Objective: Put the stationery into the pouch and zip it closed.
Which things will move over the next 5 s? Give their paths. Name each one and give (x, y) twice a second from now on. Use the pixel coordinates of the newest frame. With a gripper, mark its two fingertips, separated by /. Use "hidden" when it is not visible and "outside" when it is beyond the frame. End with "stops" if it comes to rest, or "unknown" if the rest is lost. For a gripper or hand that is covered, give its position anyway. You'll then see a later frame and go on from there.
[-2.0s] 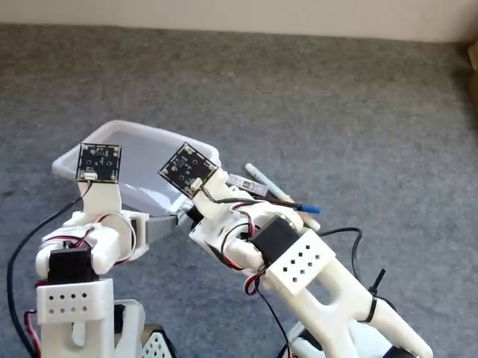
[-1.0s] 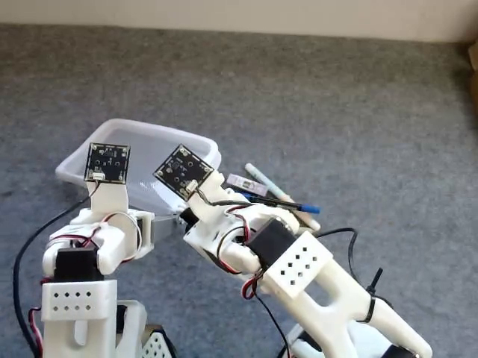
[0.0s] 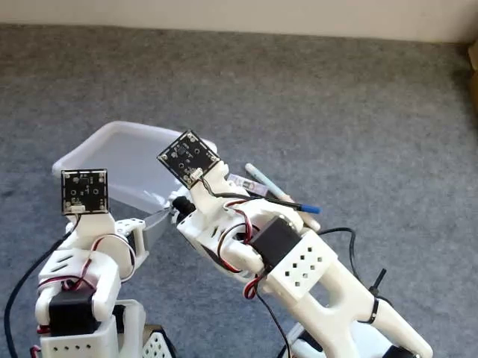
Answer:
translucent white zipper pouch: (137, 167) (130, 164) (122, 161) (119, 158) (132, 159) (144, 160) (158, 164) (163, 164) (158, 173) (156, 175) (153, 177)
coiled white cable zipper pull: (199, 219) (196, 222) (193, 225) (195, 228) (214, 229) (232, 231) (243, 230) (239, 220) (233, 222) (230, 236) (226, 250)
left gripper: (119, 240)/(123, 233) (119, 239)/(123, 232) (118, 237)/(123, 231) (117, 235)/(122, 229) (113, 234)/(117, 228) (108, 232)/(113, 226) (103, 231)/(108, 225) (114, 230)/(118, 225) (114, 230)/(118, 225) (108, 222)/(111, 216) (102, 213)/(105, 207)
right gripper: (180, 216)/(190, 204) (177, 218)/(187, 207) (174, 221)/(184, 210) (175, 223)/(185, 212) (193, 225)/(203, 214) (211, 227)/(220, 216) (223, 227)/(232, 216) (218, 216)/(228, 205) (214, 217)/(224, 206) (234, 217)/(256, 204) (254, 217)/(288, 201)

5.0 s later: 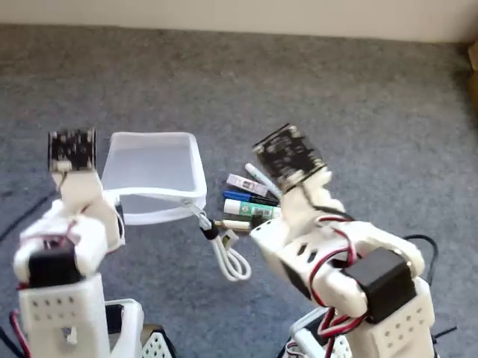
translucent white zipper pouch: (153, 177) (152, 171) (149, 161) (145, 164) (141, 166) stops
coiled white cable zipper pull: (226, 250) (210, 231) (196, 201) (197, 207) (198, 213) (196, 213) (191, 209) (190, 209) (191, 209) (192, 211) (193, 213)
black marker with blue cap: (271, 202) (271, 202) (271, 202) (271, 202) (271, 203) (270, 208) (269, 215) (268, 216) (265, 213) stops
green and white glue stick: (253, 210) (253, 210) (253, 210) (253, 210) (253, 210) (252, 214) (250, 221) stops
cream ballpoint pen: (264, 227) (264, 227) (264, 227) (264, 227) (264, 227) (262, 232) (260, 240) stops
left gripper: (102, 213)/(105, 207) (94, 190)/(96, 183) (88, 177)/(90, 171) (85, 182)/(86, 176) (81, 187)/(83, 181) (81, 190)/(82, 183) stops
right gripper: (254, 217)/(288, 201) (269, 211)/(302, 197) (253, 200)/(282, 186) (244, 200)/(270, 183) (236, 200)/(259, 181) (232, 200)/(254, 180) (232, 200)/(253, 180) (231, 193)/(249, 177) (226, 180)/(240, 168) (226, 170)/(238, 160) (229, 164)/(242, 156)

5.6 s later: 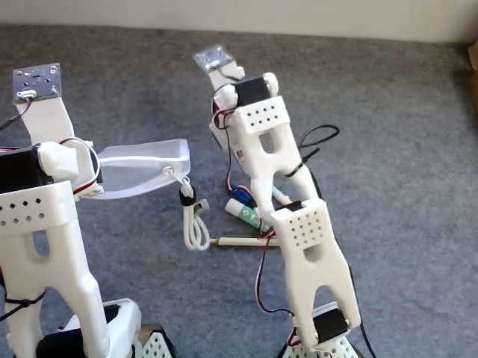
translucent white zipper pouch: (140, 169) (139, 165) (135, 152) (133, 142) stops
coiled white cable zipper pull: (194, 216) (195, 212) (194, 192) (192, 177) stops
white eraser in sleeve: (243, 158) hidden (209, 153) (165, 145) (129, 136) (117, 133) (125, 145) (128, 149) stops
left gripper: (82, 192)/(84, 185) (80, 187)/(82, 181) (78, 169)/(79, 163) (78, 157)/(79, 151) stops
right gripper: (234, 157)/(247, 150) (231, 158)/(246, 149) (202, 151)/(220, 139) (143, 140)/(161, 124) (113, 133)/(129, 116) (101, 131)/(116, 116) (113, 138)/(128, 121) (143, 151)/(159, 134) (183, 167)/(201, 152) (224, 184)/(244, 170) (243, 185)/(263, 172)

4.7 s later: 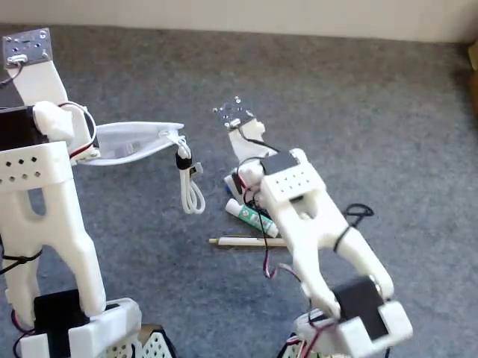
pastel blue and pink pen: (281, 198) (281, 198) (281, 197) (276, 192) (274, 191) (252, 198) (207, 174) (155, 127) (143, 111) (148, 107) (144, 126)
right gripper: (240, 190)/(261, 177) (244, 182)/(264, 169) (249, 179)/(261, 170) (253, 169)/(263, 162) (250, 162)/(261, 155) (223, 172)/(235, 162) (178, 153)/(193, 142) (132, 108)/(149, 98) (124, 91)/(141, 82) (133, 87)/(151, 80) (137, 105)/(155, 92)

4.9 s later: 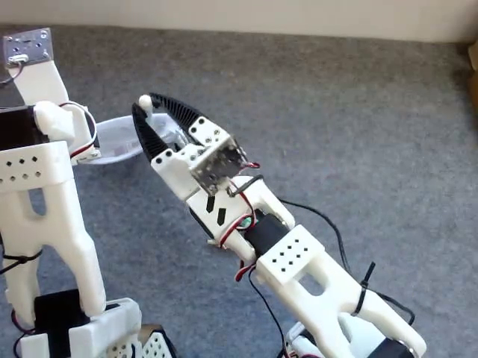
pastel blue and pink pen: (149, 119) (121, 151) stops
black marker with blue cap: (266, 217) (266, 217) (266, 217) (266, 217) (266, 217) (265, 218) (260, 213) (255, 196) (248, 168) (214, 191) (194, 213)
right gripper: (134, 103)/(151, 93) (146, 114)/(174, 89) (208, 131)/(242, 115) (239, 178)/(270, 164) (238, 199)/(264, 184) (238, 203)/(256, 189) (236, 195)/(247, 185) (230, 175)/(241, 166) (219, 148)/(232, 138) (185, 175)/(201, 162) (164, 203)/(178, 186)

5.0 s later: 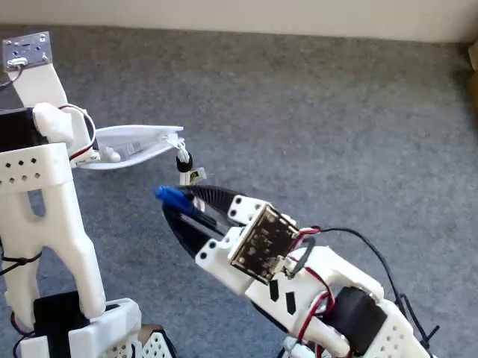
black marker with blue cap: (194, 213) (174, 189) (154, 166) (140, 147) (134, 138) (125, 134) (117, 130) (123, 134) (124, 142) (124, 147) (123, 147)
right gripper: (164, 203)/(178, 186) (148, 184)/(163, 167) (133, 164)/(148, 147) (118, 145)/(134, 128) (106, 127)/(123, 113) (96, 123)/(114, 110) (86, 118)/(104, 107) (106, 128)/(124, 110) (121, 134)/(149, 105) (159, 145)/(192, 114) (198, 169)/(226, 139)

